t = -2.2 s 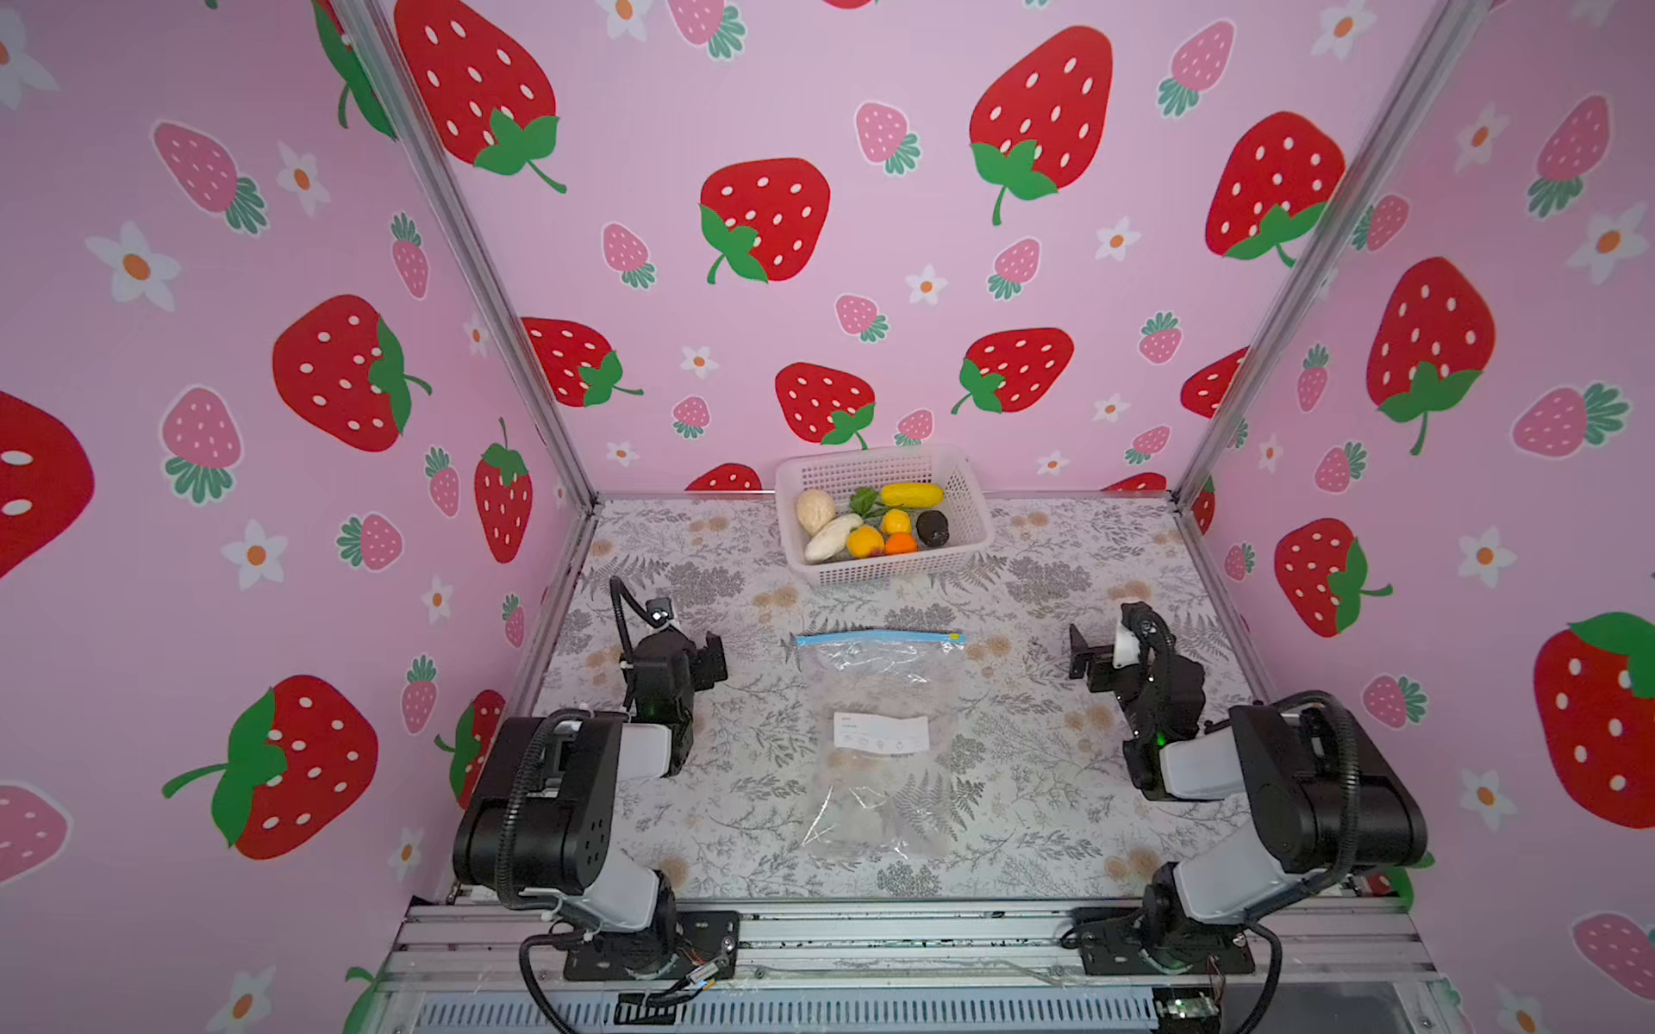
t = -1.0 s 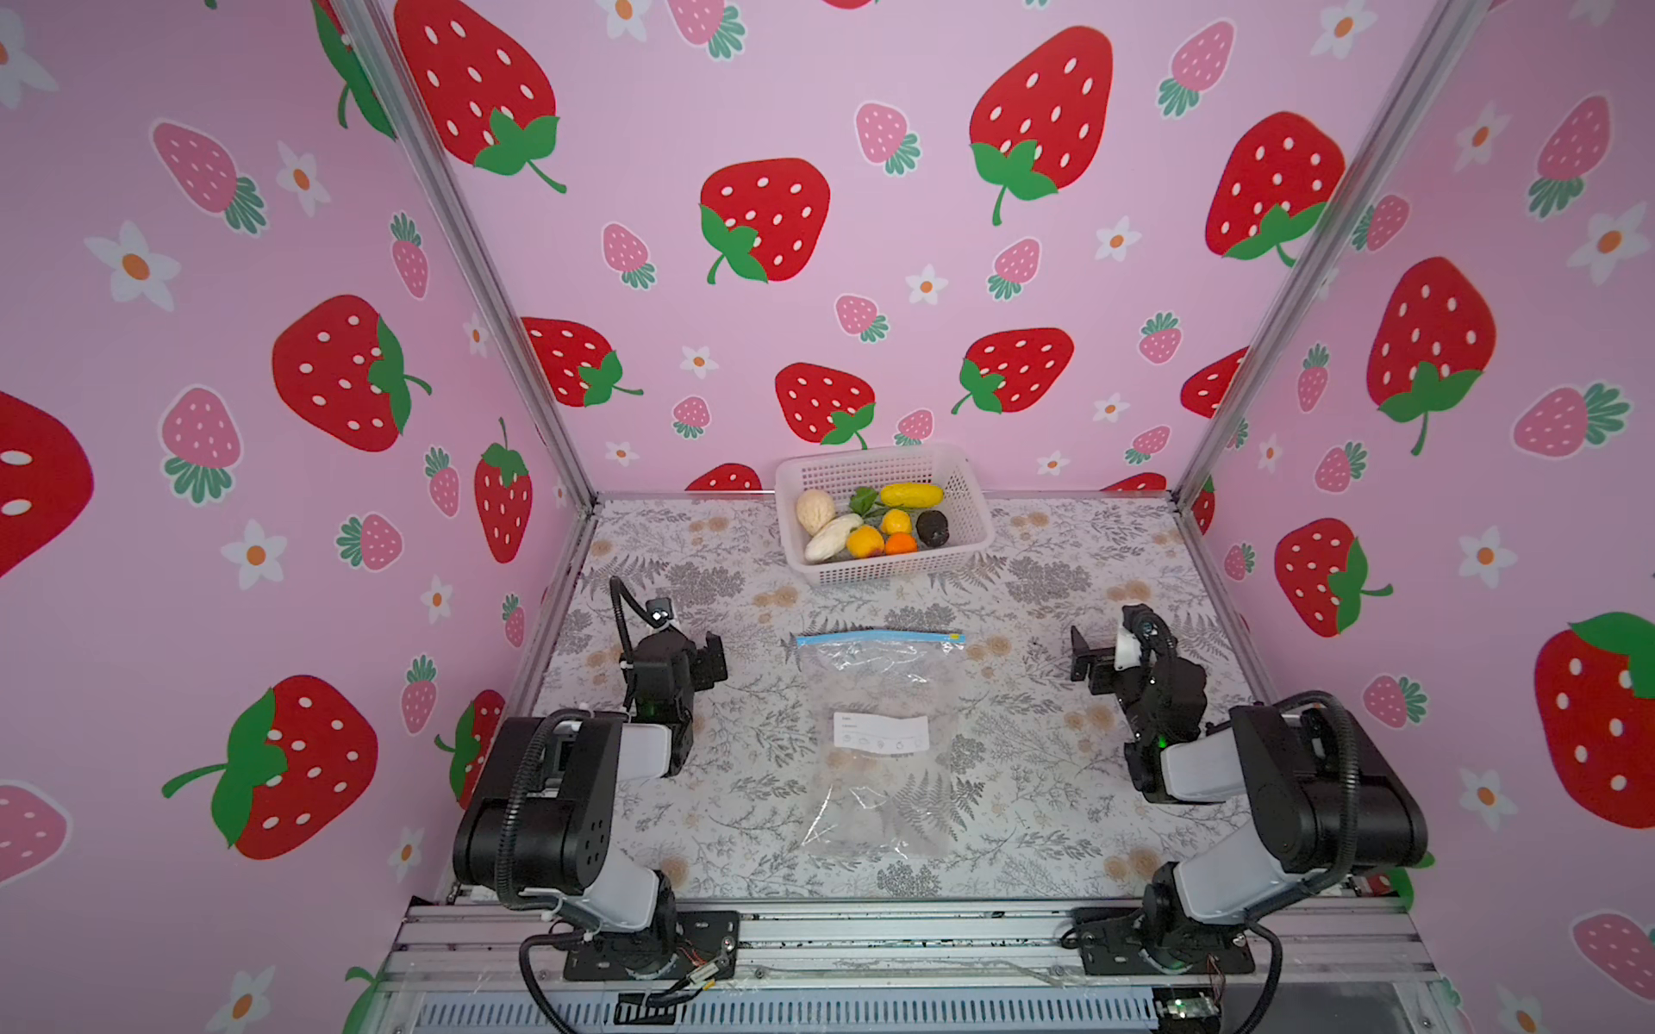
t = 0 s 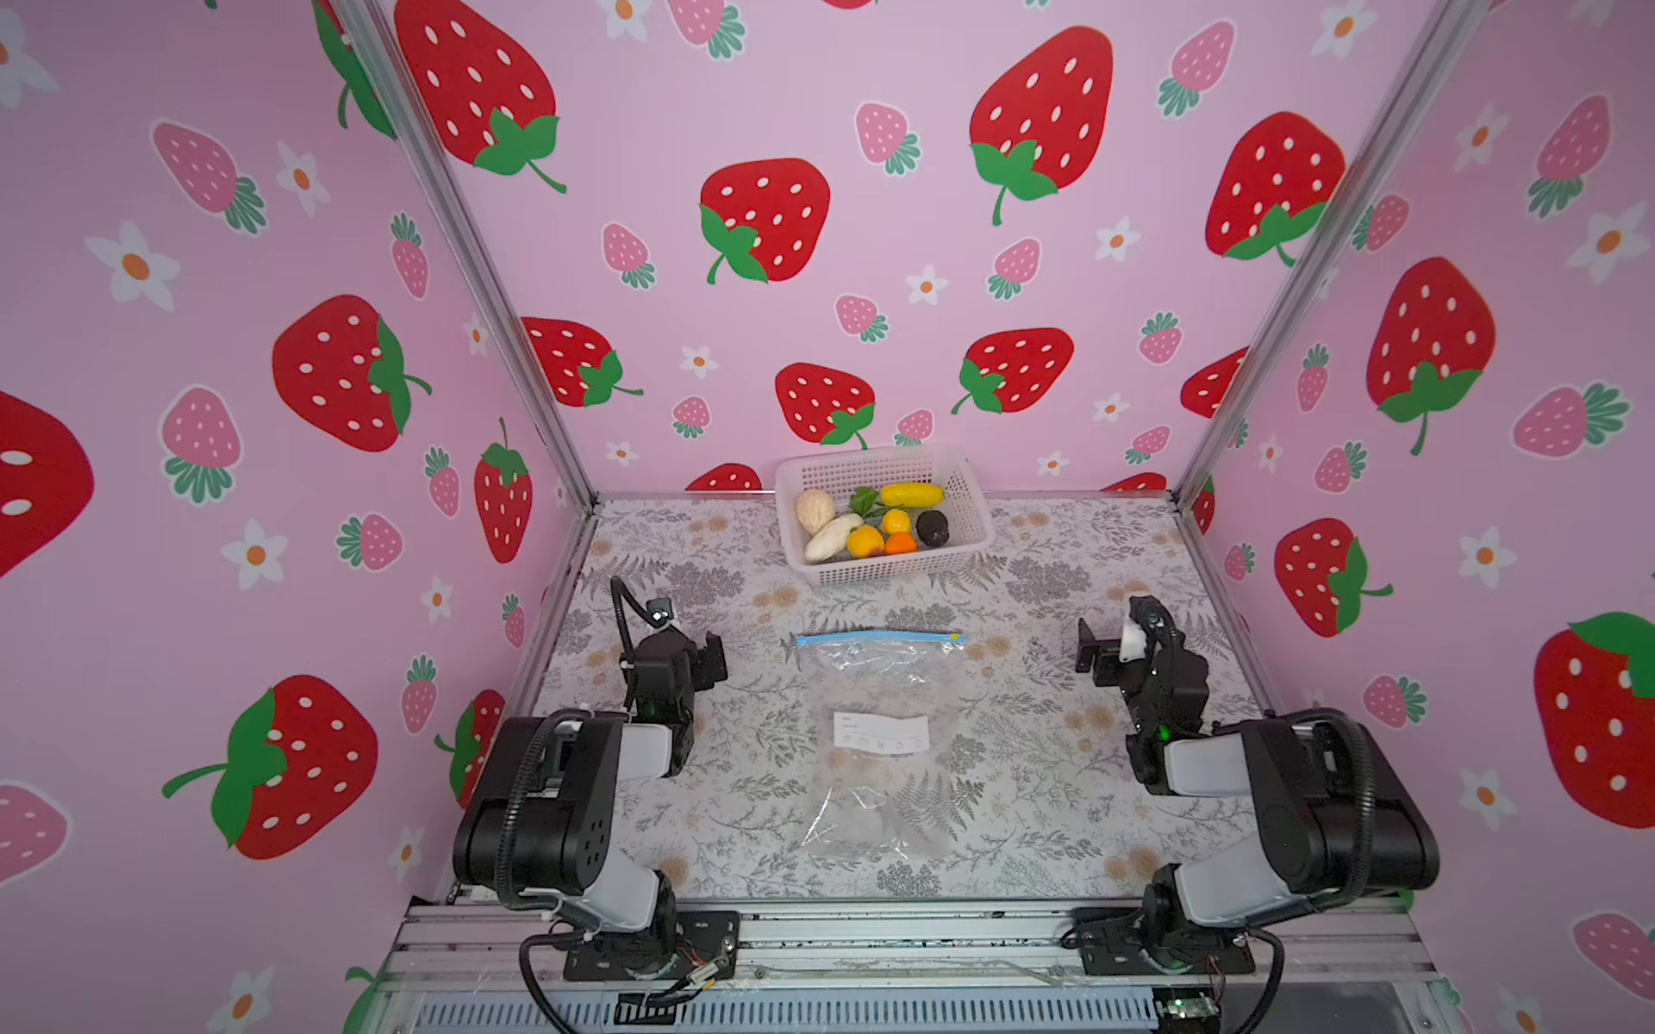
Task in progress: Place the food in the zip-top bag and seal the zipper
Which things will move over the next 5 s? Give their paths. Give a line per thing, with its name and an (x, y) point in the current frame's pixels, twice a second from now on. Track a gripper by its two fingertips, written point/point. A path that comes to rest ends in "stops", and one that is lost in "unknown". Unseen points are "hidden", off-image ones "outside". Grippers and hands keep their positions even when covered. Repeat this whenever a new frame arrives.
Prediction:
robot's left gripper: (644, 646)/(703, 635) (644, 630)/(706, 619) (691, 586)/(750, 571) (751, 574)/(799, 553) (772, 546)/(815, 524) (787, 530)/(827, 509) (801, 527)/(841, 507) (805, 535)/(846, 515) (760, 550)/(806, 528) (775, 653)/(823, 632) (801, 717)/(848, 697)
robot's right gripper: (1086, 618)/(1149, 618) (1087, 587)/(1151, 591) (1030, 564)/(1084, 567) (990, 538)/(1033, 548) (976, 510)/(1010, 521) (966, 514)/(985, 519) (973, 527)/(990, 531) (979, 534)/(1000, 538) (999, 541)/(1028, 552) (952, 653)/(981, 656) (931, 738)/(962, 736)

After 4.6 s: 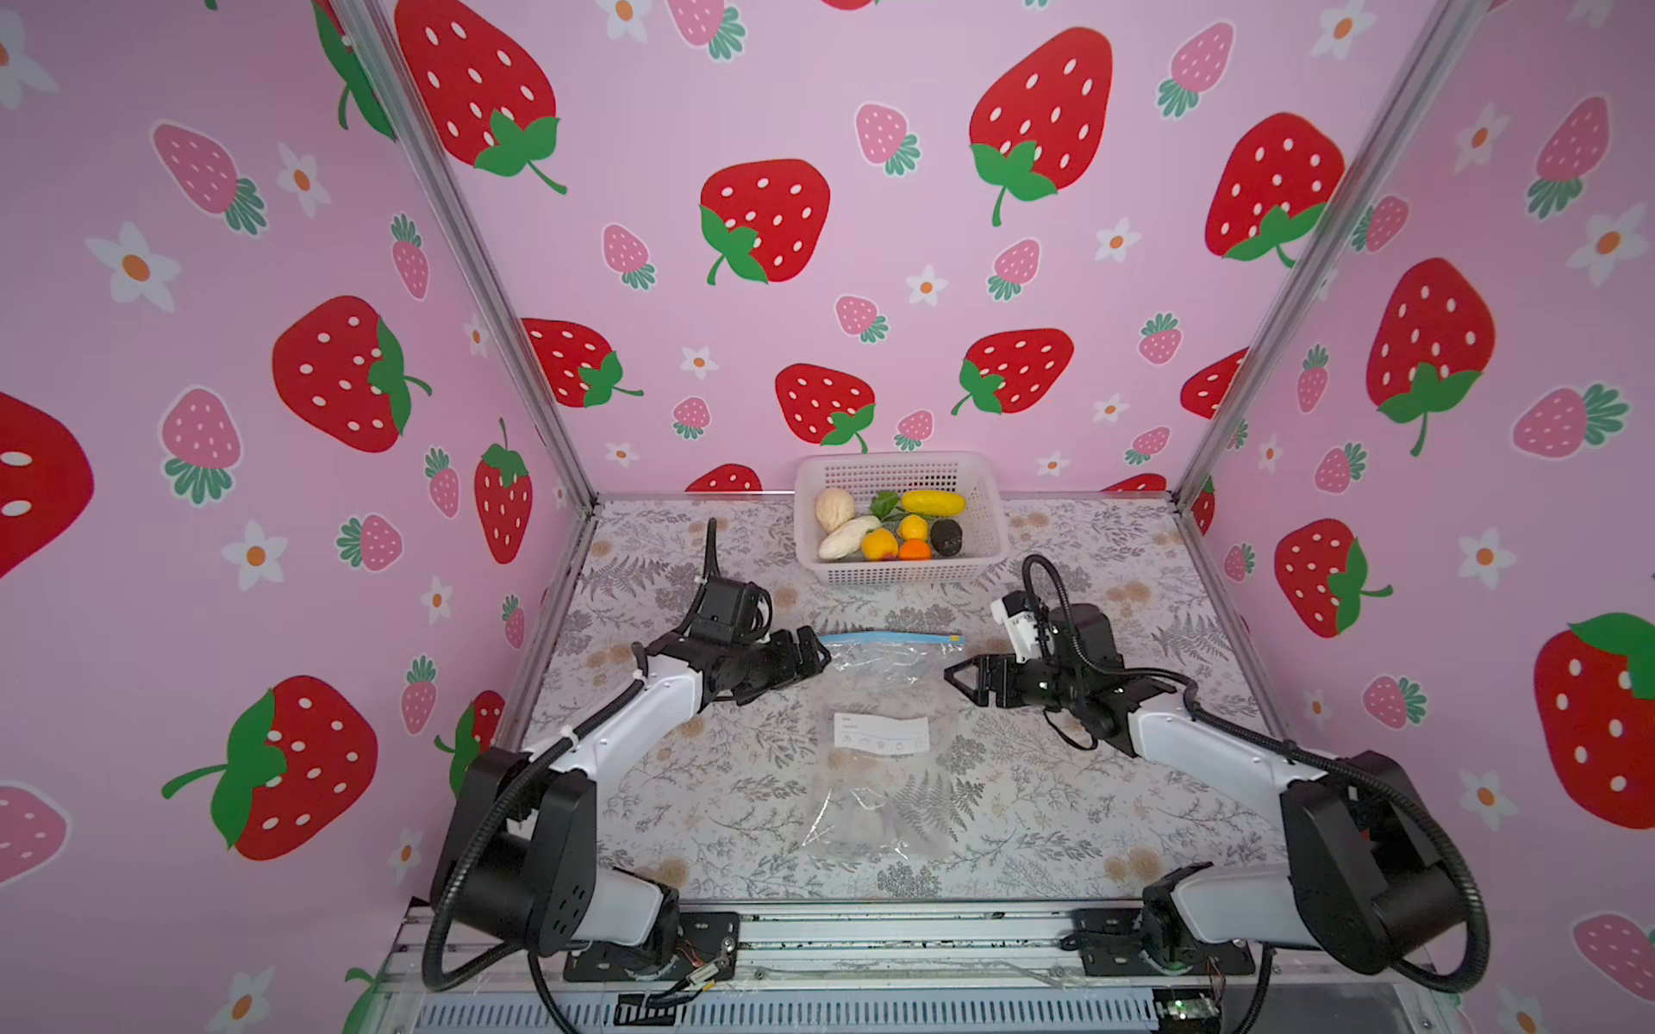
clear zip-top bag: (879, 739) (876, 739) (866, 736) (852, 729) (848, 726) (848, 726) (848, 726) (842, 728) (826, 735) (809, 741) (811, 724)
robot's left gripper: (779, 671)/(828, 650) (806, 718)/(853, 699) (821, 690)/(866, 672) (818, 677)/(865, 661) (765, 690)/(821, 676) (745, 756)/(802, 733) (748, 777)/(803, 747) (706, 766)/(761, 728) (710, 803)/(761, 756) (719, 812)/(768, 764) (706, 761)/(758, 720)
robot's right gripper: (945, 668)/(975, 669) (921, 757)/(950, 753) (891, 785)/(917, 772) (866, 799)/(890, 780) (899, 730)/(932, 715) (923, 633)/(957, 624) (920, 653)/(951, 643) (916, 683)/(943, 674) (912, 693)/(937, 687) (887, 709)/(912, 700) (887, 724)/(915, 714)

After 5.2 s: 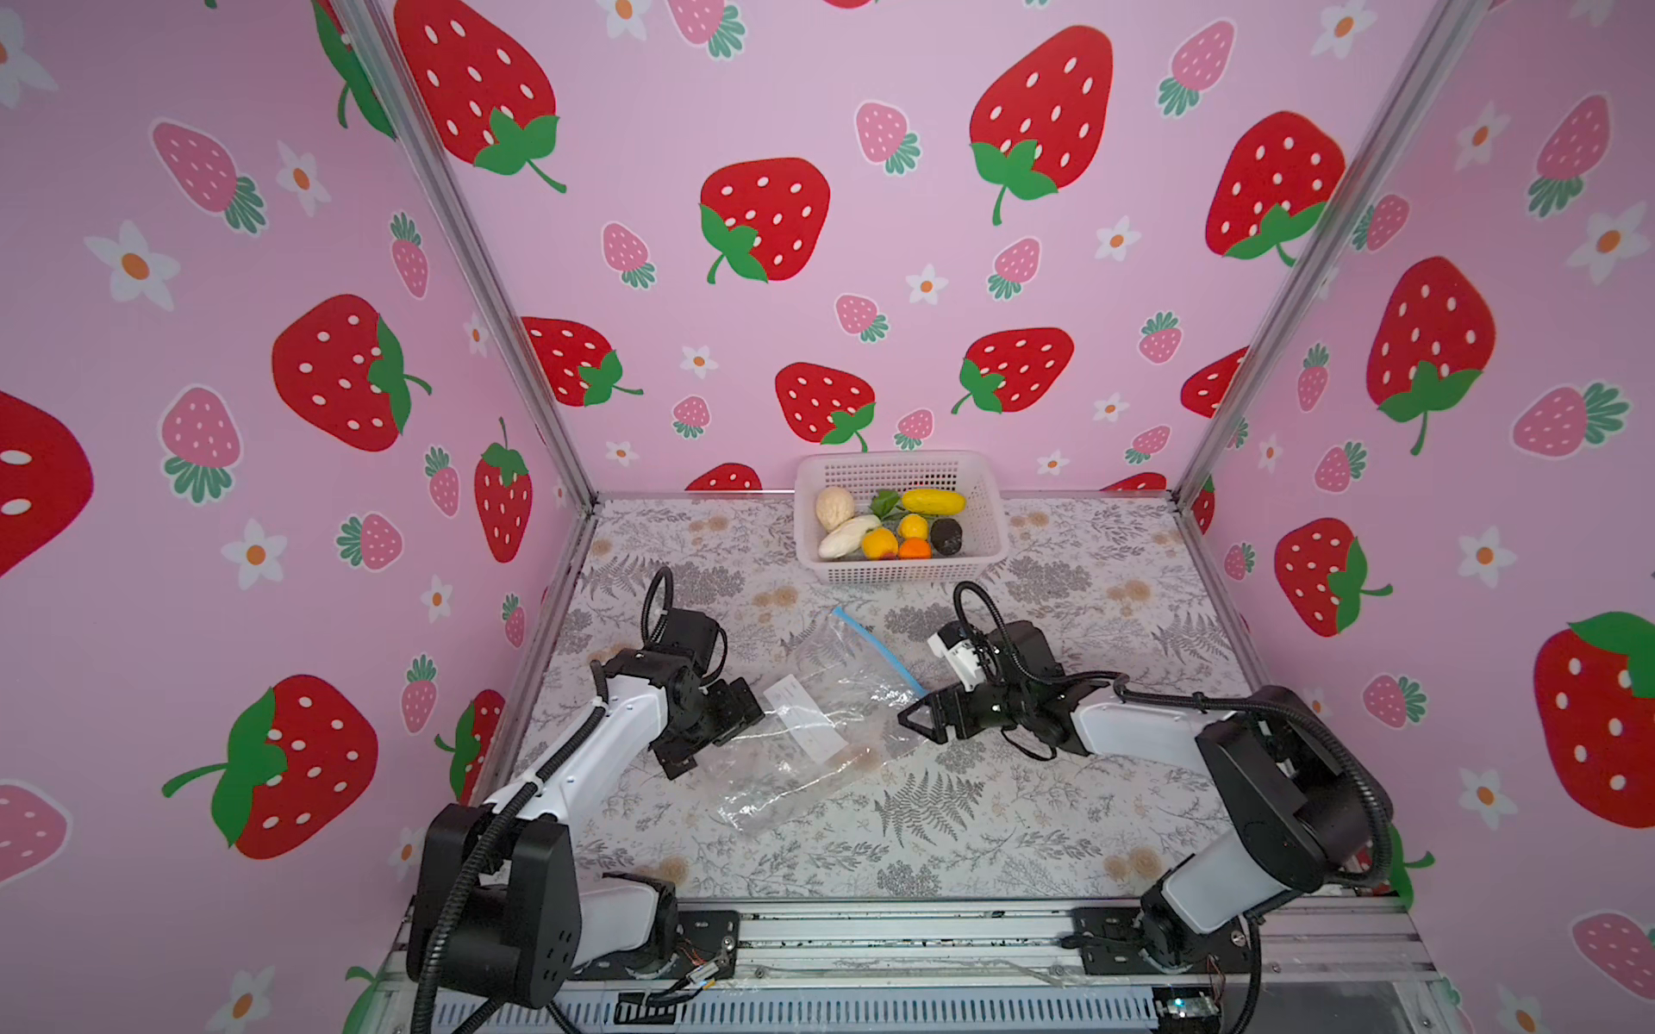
clear zip-top bag: (812, 716) (820, 713) (816, 713) (815, 713) (810, 712) (797, 707) (779, 704) (769, 700) stops
robot's left gripper: (704, 753)/(757, 714) (700, 735)/(752, 697) (702, 726)/(753, 690) (701, 724)/(753, 688) (699, 725)/(751, 689) (674, 694)/(731, 660) (739, 663)/(794, 639) (816, 663)/(865, 651) (847, 654)/(879, 650) (857, 659)/(874, 657) (865, 660)/(868, 660)
robot's right gripper: (897, 713)/(926, 704) (911, 691)/(927, 688) (909, 685)/(918, 683) (909, 693)/(917, 691) (910, 693)/(914, 692) (902, 694)/(903, 693) (879, 686)/(879, 685) (869, 689)/(869, 689) stops

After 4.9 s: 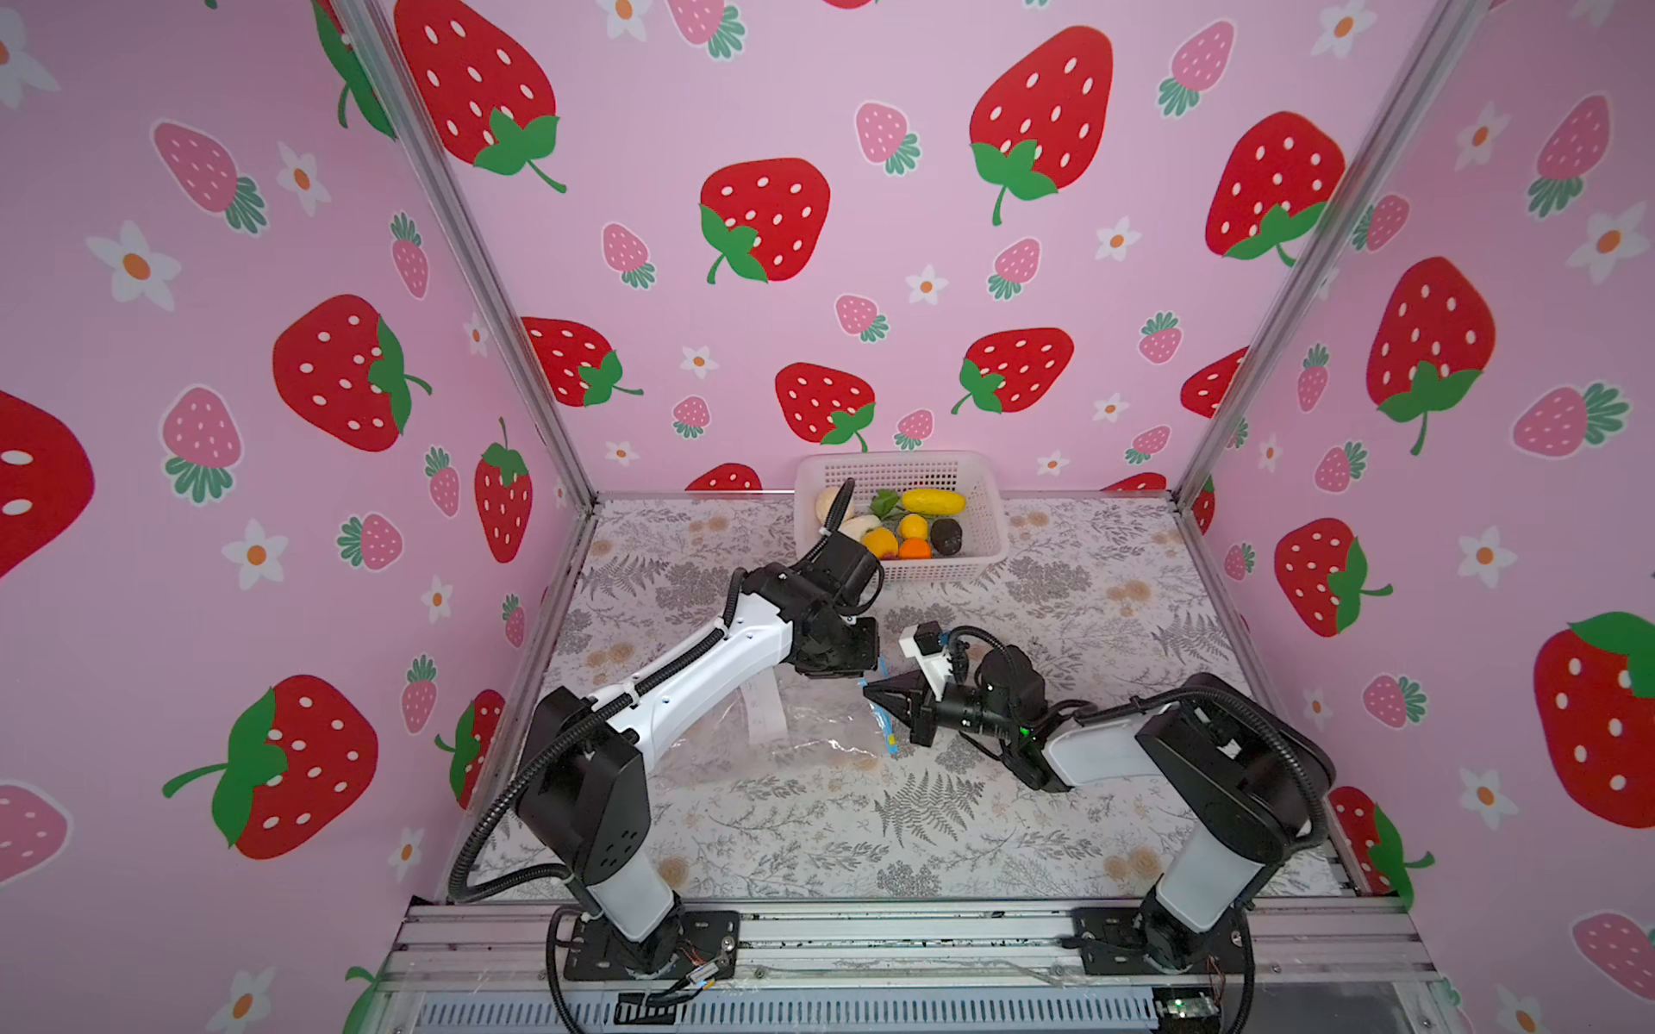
robot's left gripper: (863, 660)/(869, 660) (852, 662)/(869, 661) (842, 653)/(871, 654) (829, 643)/(866, 647) (838, 640)/(878, 651) (838, 639)/(861, 648) (837, 640)/(855, 647) (842, 645)/(846, 647) (845, 645)/(846, 645) (845, 645)/(845, 645) (847, 631)/(847, 631)
robot's right gripper: (863, 690)/(863, 690) (862, 691)/(862, 691) (859, 685)/(859, 685) (856, 689)/(856, 688) (859, 685)/(860, 685) (859, 685)/(859, 685) (859, 686)/(859, 686) (859, 686)/(859, 686) (858, 686)/(860, 682) (867, 686)/(884, 660) (936, 572)/(960, 559)

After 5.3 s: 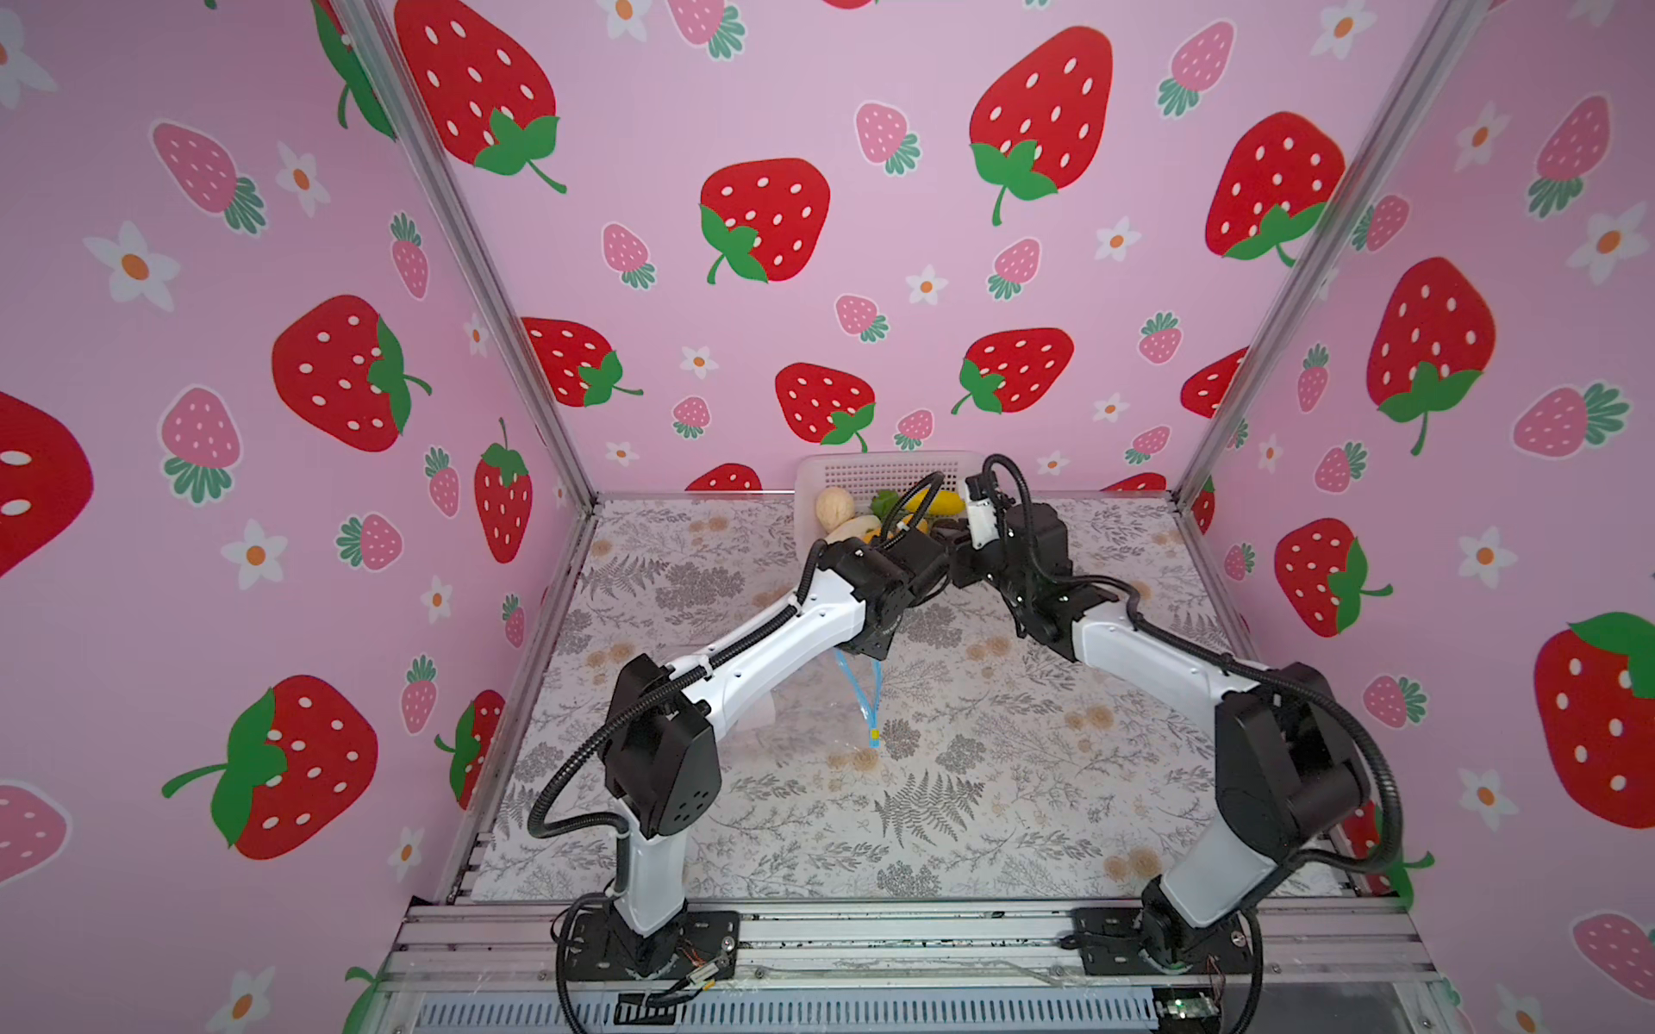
white plastic basket: (897, 514) (897, 514) (897, 514) (900, 515) (904, 523) (913, 538) (932, 550) (944, 556) stops
dark avocado: (946, 535) (946, 535) (941, 538) (945, 541) (951, 550) (960, 571) (977, 579) stops
yellow corn cob: (934, 501) (934, 501) (934, 501) (937, 505) (941, 513) (952, 532) (966, 541) stops
small yellow lemon: (913, 527) (913, 527) (913, 527) (914, 528) (920, 537) (930, 556) (944, 566) stops
small orange: hidden (915, 548) (915, 548) (916, 549) (920, 558) (928, 581) (943, 591) stops
golden yellow round fruit: (879, 543) hidden hidden hidden hidden hidden hidden (918, 589) stops
white radish with green leaves: (859, 527) (859, 527) (859, 527) (862, 528) (868, 533) (877, 546) (891, 560) stops
beige potato: (833, 509) (833, 509) (833, 509) (839, 510) (845, 514) (855, 524) (868, 538) hidden hidden hidden hidden
robot's right gripper: (933, 529)/(956, 522) (920, 511)/(942, 507) (923, 535)/(943, 532) (928, 549)/(948, 545) (948, 560)/(969, 555) (976, 584)/(997, 579) (1004, 596)/(1026, 592) (994, 569)/(1021, 567) (977, 569)/(1006, 566) stops

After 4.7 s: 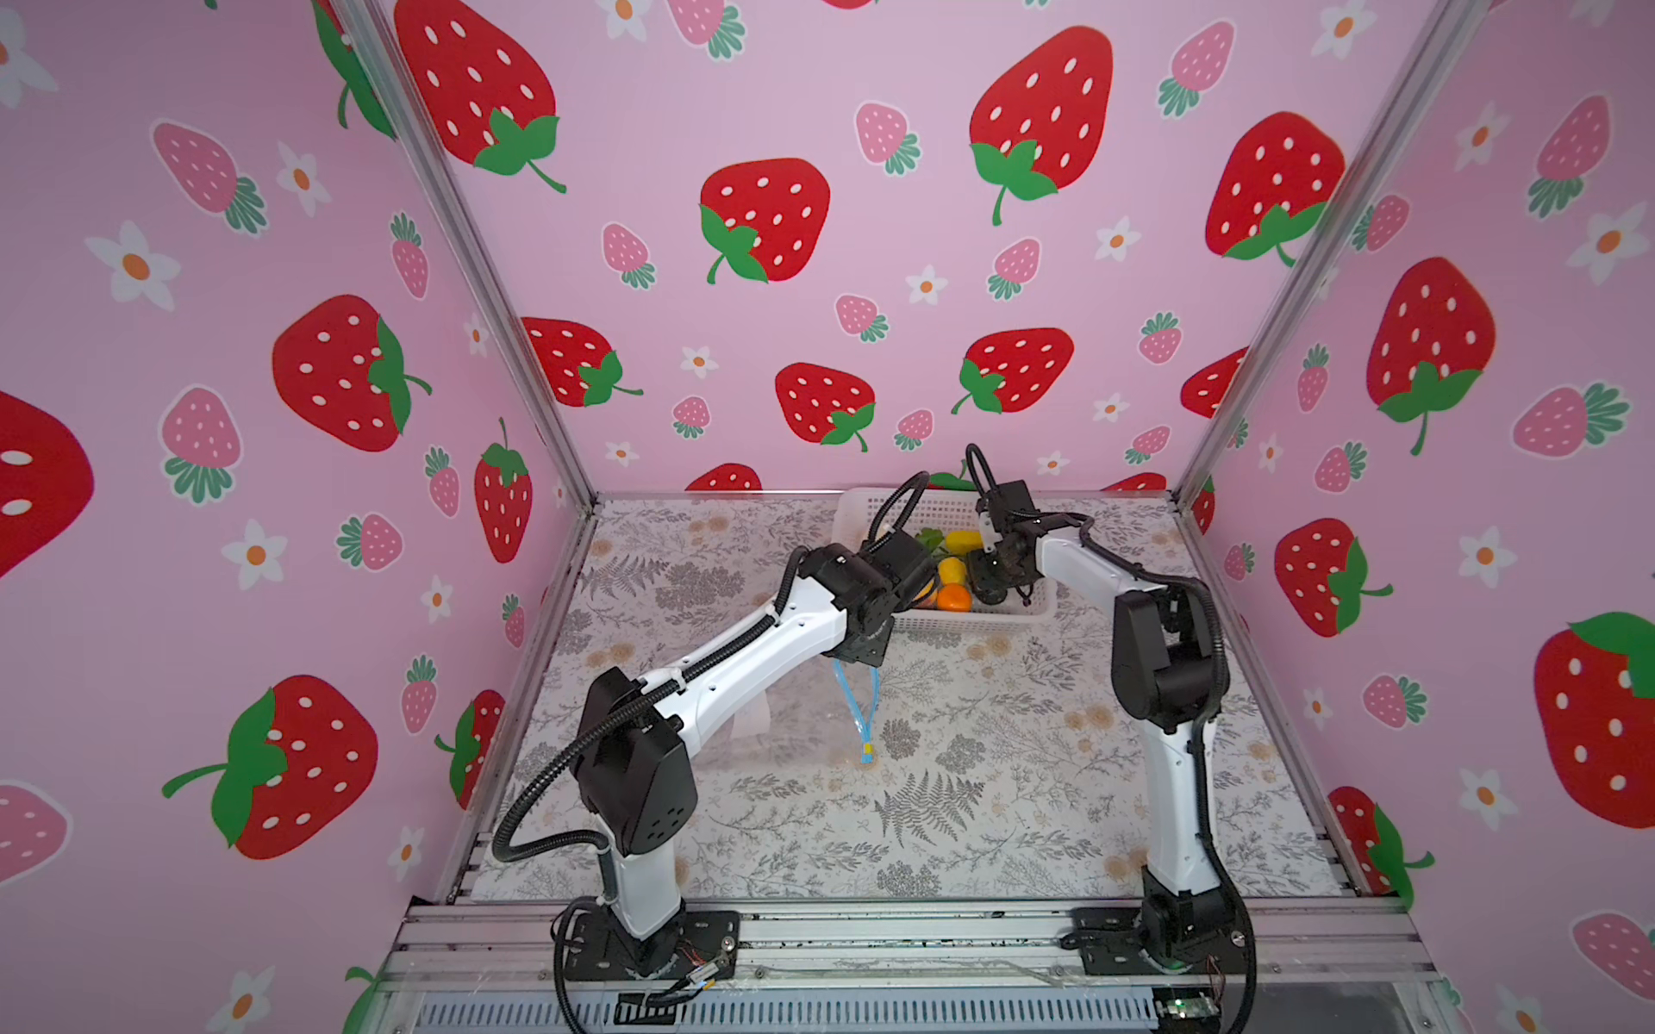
dark avocado: (988, 584) (988, 580) (992, 568) (994, 567) (960, 602) (923, 626) (893, 646) (868, 677) (829, 695) (796, 695) (790, 695)
robot's right gripper: (971, 575)/(1002, 572) (971, 573)/(1000, 572) (976, 567)/(1003, 566) (975, 559)/(1003, 560) (938, 587)/(958, 586) (886, 618)/(900, 612) (869, 633)/(883, 627) (865, 632)/(881, 626) (863, 632)/(881, 624) (881, 624)/(901, 616) (923, 570)/(949, 564)

